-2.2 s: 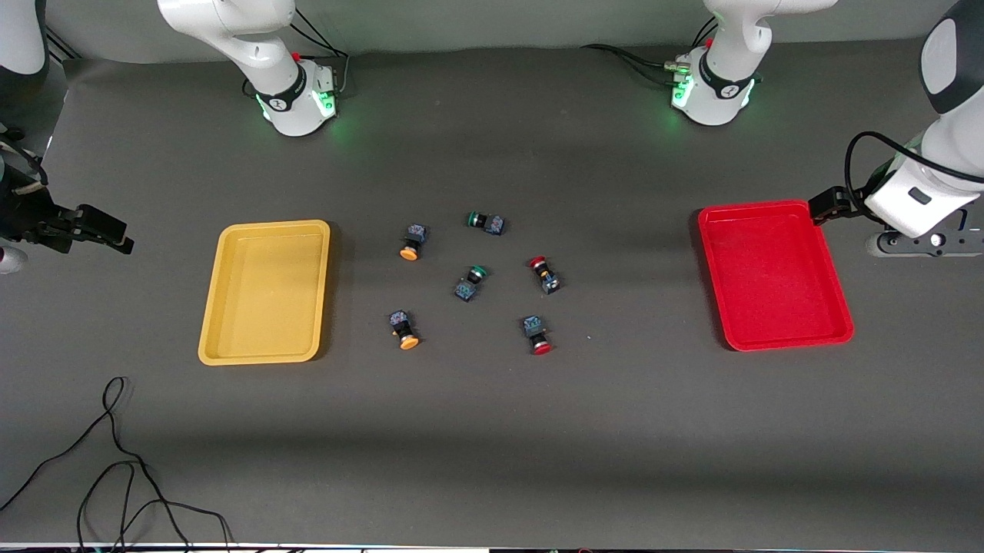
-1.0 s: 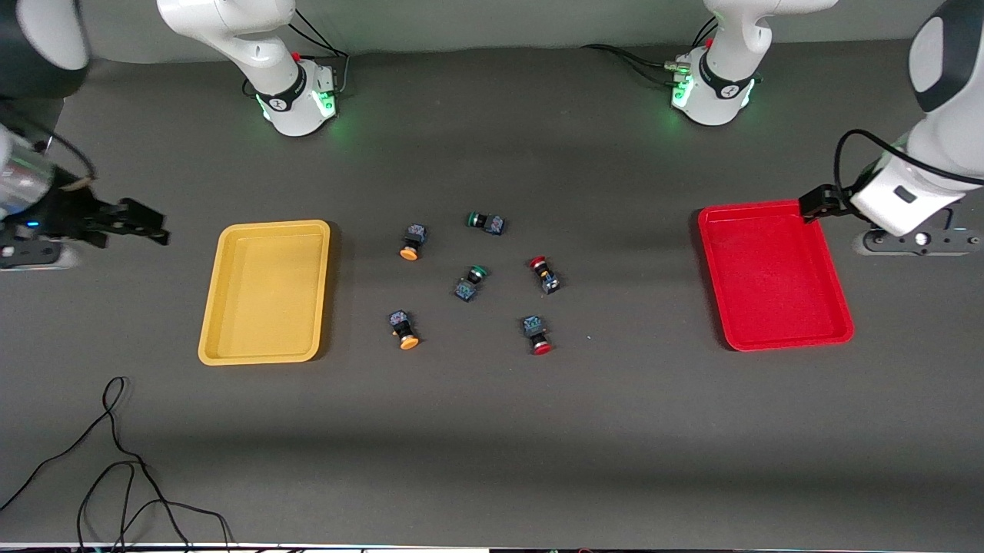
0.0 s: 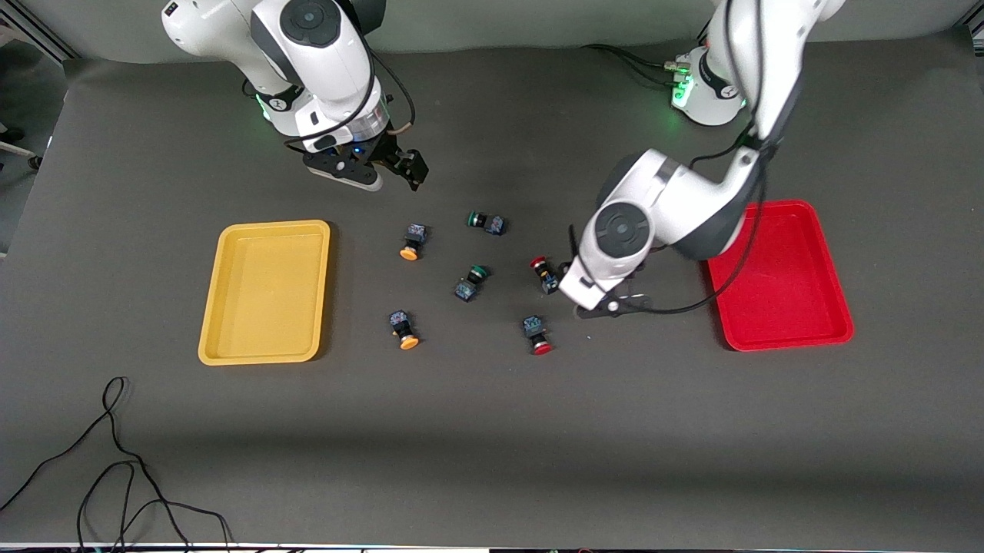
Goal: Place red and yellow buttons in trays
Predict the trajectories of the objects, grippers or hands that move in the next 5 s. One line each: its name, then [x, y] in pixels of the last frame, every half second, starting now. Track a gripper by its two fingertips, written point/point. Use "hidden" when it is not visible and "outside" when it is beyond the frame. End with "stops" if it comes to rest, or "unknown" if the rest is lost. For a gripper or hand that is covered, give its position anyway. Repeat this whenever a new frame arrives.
yellow push button: [414, 241] [414, 241] [414, 241] [414, 241] [401, 241] [330, 258] [234, 292] [228, 304] [237, 312] stops
red push button: [544, 275] [544, 275] [567, 272] [590, 269] [687, 261] [753, 257] stops
red push button: [535, 333] [535, 333] [535, 333] [535, 333] [535, 333] [535, 333] [535, 333] [535, 333] [535, 333] [536, 333] [595, 330]
robot's left gripper: [573, 278]/[618, 271] [535, 288]/[574, 279] [532, 283]/[549, 280] [573, 282]/[588, 279] [703, 264]/[719, 262] [749, 257]/[763, 256] [725, 270]/[769, 265] [549, 309]/[590, 296] [532, 352]/[569, 340] [545, 352]/[557, 348] [603, 347]/[606, 346]
robot's right gripper: [372, 174]/[414, 187] [379, 200]/[416, 212] [398, 230]/[431, 241] [405, 239]/[427, 244] [409, 234]/[424, 238] [328, 254]/[347, 254] [201, 288]/[220, 284] [224, 300]/[240, 297] [220, 312]/[250, 304] [218, 310]/[260, 300] [328, 306]/[372, 288]

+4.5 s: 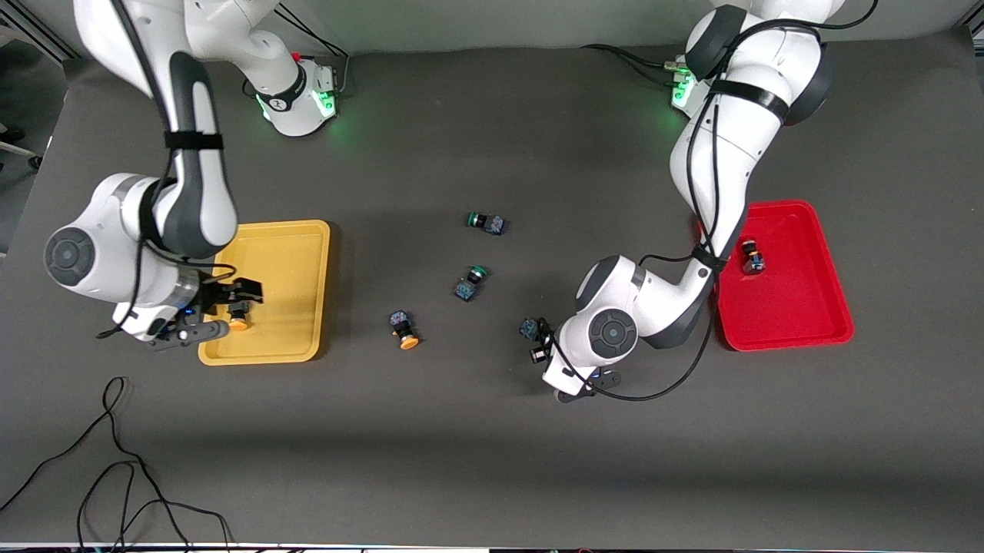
yellow push button: [403, 329] [403, 329] [403, 329] [405, 329] [402, 327] [368, 318] [335, 310] [320, 310] [305, 309] [292, 309] [292, 309]
red push button: [535, 333] [594, 330] [666, 320] [764, 287] [798, 262] [803, 258] [809, 253] [804, 256] [799, 258] [794, 260] [787, 264]
robot's left gripper: [545, 352]/[557, 348] [602, 347]/[605, 346] [678, 332]/[681, 332] [795, 297]/[798, 298] [811, 274]/[814, 275] [809, 274]/[822, 276] [830, 270]/[878, 278] [812, 276]/[858, 287] [809, 278]/[853, 290] [809, 278]/[852, 292] [804, 284]/[848, 300]
robot's right gripper: [217, 310]/[260, 300] [327, 306]/[371, 288] [379, 323]/[418, 310] [382, 331]/[413, 321] [397, 332]/[414, 327] [382, 325]/[401, 320] [321, 304]/[342, 303] [277, 304]/[295, 305] [276, 309]/[304, 309] [232, 309]/[275, 307] [194, 294]/[245, 289]

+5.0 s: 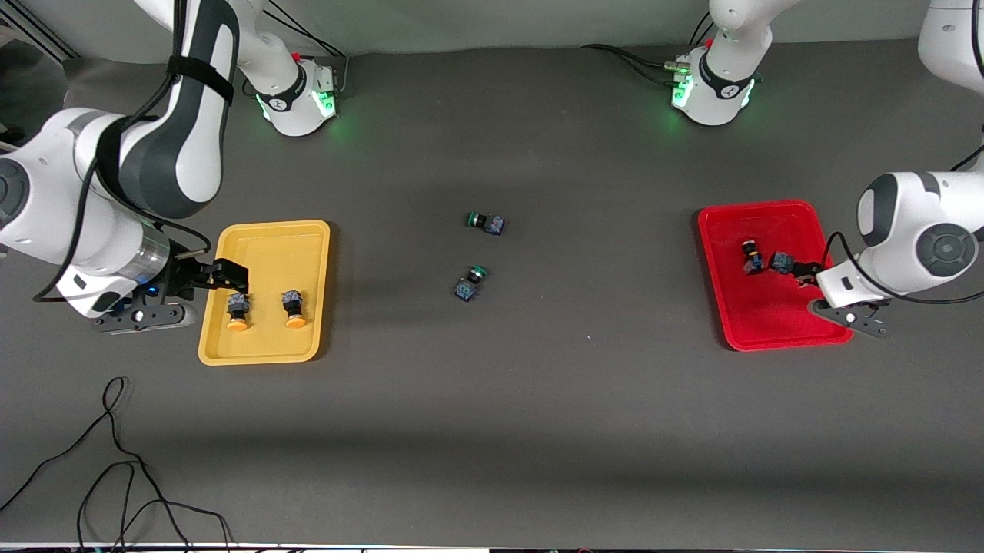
red push button: [752, 257] [752, 257] [748, 255] [732, 252] stops
red push button: [787, 264] [783, 264] [773, 264] [754, 266] [749, 281] [744, 290] [736, 293] stops
robot's left gripper: [804, 284]/[847, 301] [808, 286]/[850, 307] [789, 283]/[829, 302] [766, 281]/[809, 295] [769, 291]/[814, 302] [745, 319]/[789, 331] [768, 331]/[815, 340] [799, 327]/[850, 328] [829, 260]/[889, 255] [847, 238]/[909, 230] [847, 237]/[910, 232]
robot's right gripper: [193, 294]/[244, 288] [161, 280]/[216, 278] [167, 272]/[221, 273] [147, 268]/[199, 270] [151, 270]/[202, 270] [137, 265]/[187, 265] [132, 264]/[183, 263] [125, 261]/[177, 259] [111, 256]/[164, 255] [84, 247]/[139, 248] [76, 242]/[133, 243]

